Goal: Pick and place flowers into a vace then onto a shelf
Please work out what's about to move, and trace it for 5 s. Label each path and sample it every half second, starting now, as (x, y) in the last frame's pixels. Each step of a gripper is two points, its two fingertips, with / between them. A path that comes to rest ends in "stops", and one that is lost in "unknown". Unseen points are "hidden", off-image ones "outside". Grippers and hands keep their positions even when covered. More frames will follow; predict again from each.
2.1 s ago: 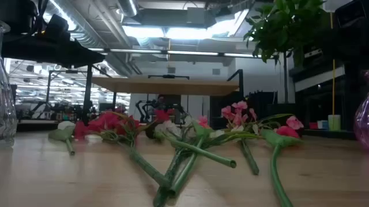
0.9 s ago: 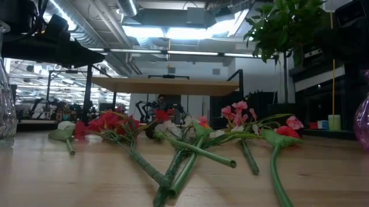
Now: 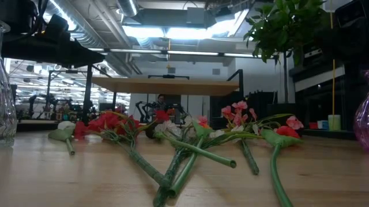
robot's left gripper: (104, 61)/(105, 59) (104, 61)/(105, 59) (104, 61)/(105, 59) (104, 61)/(105, 59) (104, 61)/(105, 59) (104, 61)/(105, 59) (104, 60)/(106, 58) (104, 60)/(106, 58) (104, 42)/(104, 41) (105, 44)/(105, 44) (110, 54)/(110, 54)
robot's right gripper: (318, 33)/(318, 33) (318, 33)/(318, 33) (318, 33)/(318, 33) (318, 33)/(318, 33) (318, 32)/(318, 33) (318, 33)/(318, 33) (318, 32)/(318, 33) (318, 32)/(318, 33) (309, 21)/(309, 21) (290, 20)/(290, 20) (271, 16)/(271, 16)

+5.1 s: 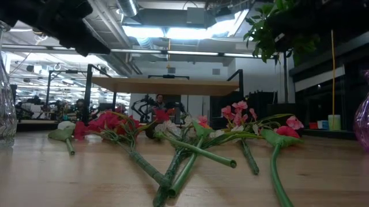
robot's right gripper: (269, 19)/(269, 19) (268, 13)/(268, 13) (268, 9)/(268, 9) (278, 10)/(278, 10) (287, 37)/(287, 37) (287, 43)/(287, 43) (276, 43)/(276, 43) (278, 58)/(278, 58) (270, 64)/(280, 68) (265, 93)/(293, 102) (270, 109)/(300, 118)

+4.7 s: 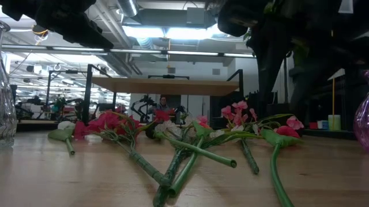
red rose with green stem: (280, 149) (283, 151) (286, 152) (287, 152) (288, 152) (288, 152) (295, 148) (305, 137) (308, 96) (296, 49) (273, 34)
robot's right gripper: (265, 100)/(294, 109) (269, 109)/(298, 118) (258, 133)/(287, 141) (259, 121)/(289, 128) (268, 127)/(299, 133) (273, 151)/(304, 154) (295, 157)/(314, 158) (314, 153)/(315, 153) (331, 104)/(332, 104) (303, 53)/(304, 53) (268, 21)/(269, 22)

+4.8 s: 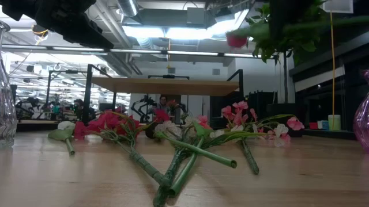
red rose with green stem: (277, 30) (268, 40) (259, 49) (258, 52) (277, 40) (308, 23) (337, 13) (353, 12) hidden hidden hidden
robot's right gripper: (277, 34)/(278, 34) (256, 30)/(256, 30) (237, 29)/(238, 30) (238, 39)/(238, 40) (262, 19)/(261, 19) outside outside outside outside outside outside

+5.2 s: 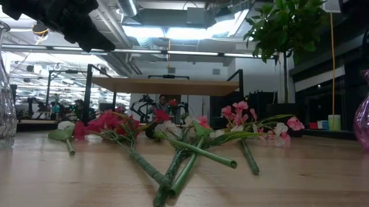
robot's left gripper: (115, 49)/(115, 49) (115, 49)/(115, 49) (115, 49)/(115, 49) (115, 49)/(115, 49) (115, 49)/(115, 49) (115, 50)/(115, 49) (115, 49)/(115, 49) (115, 49)/(115, 49) (115, 49)/(115, 49) (123, 40)/(122, 40) (131, 46)/(131, 46)
robot's right gripper: outside outside outside outside outside outside outside outside (328, 2)/(328, 2) (300, 12)/(300, 12) (287, 18)/(287, 18)

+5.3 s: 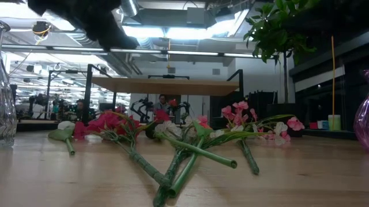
robot's left gripper: (136, 48)/(136, 48) (148, 38)/(148, 38) (148, 45)/(148, 45) (131, 39)/(131, 39) (135, 61)/(136, 61) (136, 68)/(145, 66) (121, 75)/(144, 71) (122, 106)/(149, 103) (117, 112)/(146, 109) (116, 130)/(145, 127) (112, 131)/(142, 127)
robot's right gripper: (284, 22)/(284, 22) (284, 22)/(284, 22) (286, 22)/(286, 23) (287, 29)/(287, 30) (288, 34)/(288, 34) (290, 40)/(289, 40) (290, 41)/(290, 41) (291, 46)/(291, 46) (292, 48)/(292, 48) (292, 50)/(292, 50) (293, 51)/(293, 52)

